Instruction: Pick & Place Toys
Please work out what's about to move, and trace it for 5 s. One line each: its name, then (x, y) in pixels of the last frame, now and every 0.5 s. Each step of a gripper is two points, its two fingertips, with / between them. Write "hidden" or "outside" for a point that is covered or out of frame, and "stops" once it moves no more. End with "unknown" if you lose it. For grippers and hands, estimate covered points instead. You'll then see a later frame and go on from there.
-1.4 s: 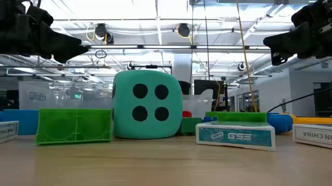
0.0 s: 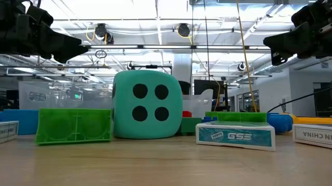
robot's right gripper: (269, 55)/(269, 55) (269, 55)/(269, 55) (269, 55)/(269, 55) (269, 55)/(269, 55) (269, 55)/(269, 55) (273, 14)/(273, 14) outside (288, 31)/(285, 52) outside outside outside

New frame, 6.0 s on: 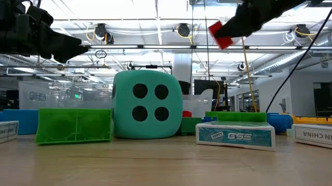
red block: (220, 35) (213, 41) (185, 59) hidden hidden hidden hidden hidden hidden hidden hidden
flat yellow toy piece: (311, 121) (311, 121) (311, 121) (311, 121) (311, 121) (311, 121) (311, 121) (311, 121) (298, 121) (289, 121) (285, 120)
robot's right gripper: (215, 36)/(215, 38) (207, 48)/(207, 49) (181, 58)/(181, 59) (158, 99)/(159, 99) (156, 101)/(157, 99) (209, 49)/(207, 54) (315, 68)/(298, 78) (311, 120)/(300, 118) (289, 118)/(285, 111) (289, 117)/(297, 116) (282, 127)/(289, 125)

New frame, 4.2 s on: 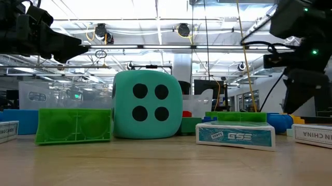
flat yellow toy piece: (292, 121) (288, 120) (284, 120) (282, 120) (280, 120) (254, 108) (230, 104) (208, 102) (186, 100) hidden hidden
robot's right gripper: (288, 116)/(288, 111) (282, 119)/(290, 119) (271, 125)/(273, 122) (262, 120)/(260, 116) (269, 130)/(269, 127) (254, 119)/(254, 118) (205, 48)/(206, 52) (169, 70)/(169, 72) (180, 102)/(179, 101) (208, 73)/(203, 75) (312, 50)/(286, 63)

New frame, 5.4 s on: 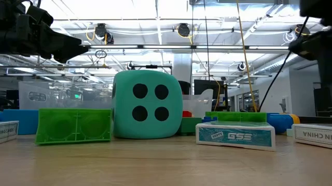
orange block: hidden (331, 123) (327, 94) (251, 24) (205, 55) (188, 82) (188, 94) (188, 105) (188, 110) stops
mint green brick: (294, 132) (289, 132) (289, 132) (289, 132) (289, 132) (289, 132) (289, 132) (289, 132) (289, 132) (289, 132) (281, 131)
robot's right gripper: outside outside (328, 98)/(327, 98) (235, 32)/(235, 32) (193, 63)/(193, 63) (184, 82)/(184, 82) (185, 77)/(186, 78) outside/(233, 13) outside outside outside

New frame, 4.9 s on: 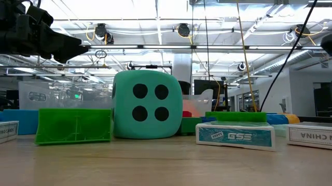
blue block: (274, 122) (274, 122) (274, 122) (296, 124) (318, 126) (327, 127) (327, 127) (328, 127) (302, 70) (225, 36) (189, 69)
robot's right gripper: outside outside outside outside (318, 102)/(303, 99) outside/(293, 82) outside/(327, 129) outside (316, 50)/(298, 57) (219, 38)/(216, 44) (188, 73)/(187, 76)

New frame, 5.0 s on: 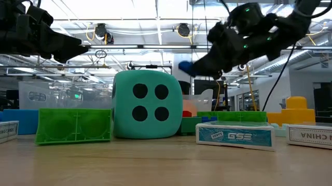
blue block: (189, 69) (182, 81) (195, 112) stops
yellow block: (281, 120) (281, 120) (281, 120) (281, 120) (283, 120) (289, 120) (289, 120) (293, 120) (308, 120) stops
robot's right gripper: (188, 73)/(187, 76) (183, 84)/(182, 86) (182, 83)/(182, 86) (220, 71)/(212, 78) (267, 106)/(261, 106) (262, 126)/(260, 124) (277, 109)/(278, 110) (280, 120)/(281, 119) (276, 118)/(275, 114) (270, 100)/(260, 97) (318, 100)/(283, 98)

